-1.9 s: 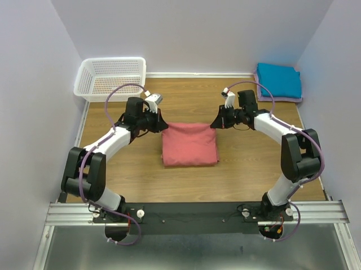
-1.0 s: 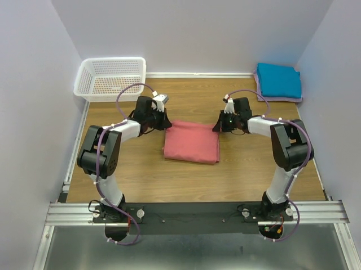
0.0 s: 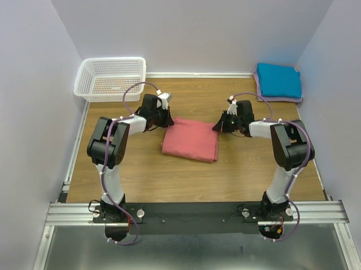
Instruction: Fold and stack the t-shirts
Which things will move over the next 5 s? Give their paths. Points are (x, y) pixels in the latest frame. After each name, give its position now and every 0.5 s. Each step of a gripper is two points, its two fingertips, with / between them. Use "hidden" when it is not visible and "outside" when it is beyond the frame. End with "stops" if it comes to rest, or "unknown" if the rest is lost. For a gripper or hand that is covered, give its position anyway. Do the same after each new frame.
folded red t-shirt: (191, 140) (193, 139) (194, 139) (196, 137) (197, 136) (197, 136) (195, 136) stops
robot's left gripper: (173, 123)/(173, 123) (164, 114)/(174, 116) (175, 109)/(182, 111) (183, 120)/(188, 121) (179, 108)/(186, 109) (177, 143)/(178, 143) (171, 140)/(176, 139) (165, 141)/(170, 141) (165, 136)/(170, 136) (171, 115)/(174, 114) (169, 120)/(173, 119)
robot's right gripper: (214, 129)/(214, 129) (216, 126)/(222, 127) (210, 120)/(216, 121) (214, 122)/(218, 125) (212, 111)/(215, 112) (205, 150)/(207, 151) (212, 141)/(214, 142) (181, 148)/(183, 149) (183, 144)/(185, 145) (204, 117)/(205, 119) (213, 121)/(215, 123)

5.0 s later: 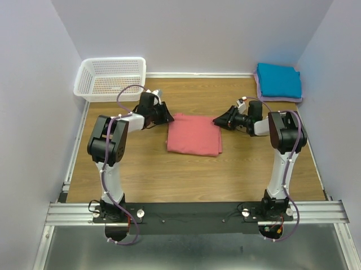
folded red t-shirt: (194, 135) (194, 135) (194, 135) (194, 135) (194, 135) (194, 134) (196, 133) (198, 132) (214, 110) (234, 88) (250, 77)
robot's left gripper: (169, 120)/(173, 119) (173, 116)/(184, 118) (211, 148)/(219, 156) (210, 155)/(216, 162) (215, 157)/(215, 157) (215, 153)/(215, 153) (216, 154)/(216, 154) (215, 147)/(217, 148) (160, 118)/(168, 119) (151, 132)/(159, 132) (152, 136)/(160, 137)
robot's right gripper: (213, 121)/(215, 123) (224, 117)/(230, 120) (239, 137)/(253, 144) (239, 147)/(254, 155) (234, 148)/(247, 157) (222, 137)/(231, 147) (203, 133)/(209, 142) (209, 138)/(209, 138) (225, 110)/(225, 110) (245, 86)/(245, 86) (263, 72)/(263, 72)

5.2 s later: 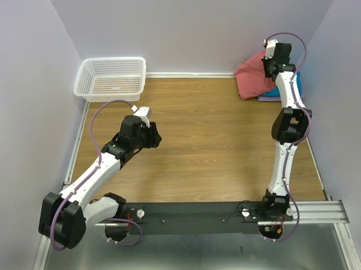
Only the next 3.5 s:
folded red t-shirt: (256, 75) (270, 74) (274, 75) (279, 76) stops
robot's left gripper: (153, 137)/(161, 138) (155, 140)/(162, 141) (156, 143)/(163, 144) (156, 144)/(164, 144) (151, 132)/(159, 132) (108, 119)/(122, 114) (89, 132)/(106, 122) (94, 132)/(111, 123)
robot's right gripper: (268, 73)/(268, 73) (285, 74)/(285, 74) (290, 78)/(290, 78) (292, 81)/(305, 80) (292, 65)/(310, 68) (290, 84)/(311, 90) (296, 120)/(320, 128) (289, 121)/(312, 127)

